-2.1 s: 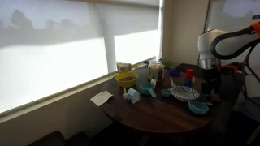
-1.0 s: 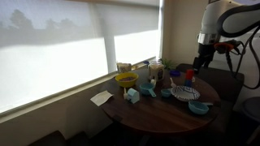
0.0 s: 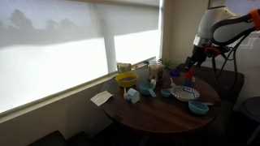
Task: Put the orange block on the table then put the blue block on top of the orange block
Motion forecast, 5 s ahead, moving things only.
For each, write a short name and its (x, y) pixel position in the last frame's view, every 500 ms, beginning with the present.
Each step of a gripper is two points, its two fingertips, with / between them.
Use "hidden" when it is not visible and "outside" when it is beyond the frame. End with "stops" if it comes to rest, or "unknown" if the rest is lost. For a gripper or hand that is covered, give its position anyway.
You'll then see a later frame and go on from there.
orange cylindrical block: (189, 75) (190, 74) (190, 74) (192, 73) (200, 71) (203, 77) (206, 83) (207, 85) stops
gripper: (197, 68)/(187, 71) (194, 69)/(187, 72) (191, 71)/(188, 73) (191, 70)/(188, 71) (201, 68)/(197, 69) (210, 76)/(206, 77) (210, 82)/(206, 83) (207, 82)/(203, 83) (209, 77)/(199, 79) (203, 75)/(192, 76) (198, 77)/(187, 79)

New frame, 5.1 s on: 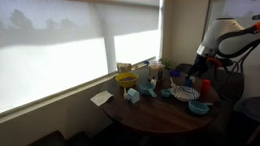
blue cylindrical block: (188, 84) (188, 84) (189, 82) (190, 80) (198, 75) (206, 74) (210, 76) (211, 76) (209, 76) stops
gripper: (198, 77)/(187, 79) (195, 80)/(185, 81) (191, 81)/(187, 82) (191, 78)/(187, 78) (201, 72)/(197, 73) (210, 71)/(206, 71) (213, 72)/(209, 73) (214, 73)/(210, 74) (212, 73)/(208, 74) (211, 73)/(207, 73) (210, 74)/(206, 75)

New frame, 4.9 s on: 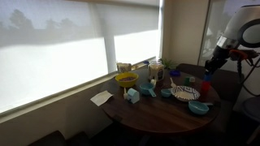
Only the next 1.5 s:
gripper: (210, 74)/(207, 75) (211, 74)/(206, 75) (214, 70)/(204, 72) (218, 61)/(207, 62)

